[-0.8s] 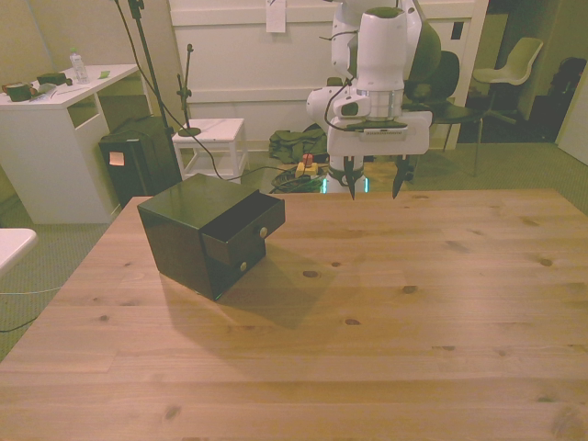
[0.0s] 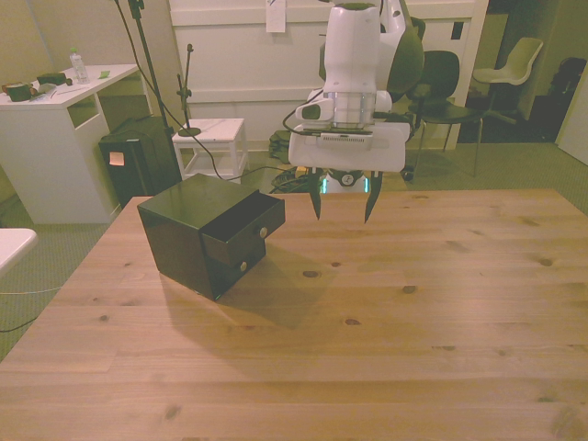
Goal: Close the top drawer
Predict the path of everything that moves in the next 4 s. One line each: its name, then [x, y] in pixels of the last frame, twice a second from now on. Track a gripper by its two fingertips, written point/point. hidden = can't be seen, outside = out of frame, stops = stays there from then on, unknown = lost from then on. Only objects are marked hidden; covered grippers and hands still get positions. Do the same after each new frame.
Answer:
black top drawer with round knob: [232, 223] [232, 223] [232, 223] [232, 223] [232, 223] [232, 223] [226, 220] [214, 215] [209, 212]
robot gripper: [319, 220]/[365, 223] [294, 230]/[341, 239] [276, 239]/[322, 250] [281, 238]/[312, 246] [279, 234]/[292, 237] [275, 226]/[279, 227] [266, 220]/[270, 221] [257, 212]/[260, 214] [254, 201]/[257, 203]

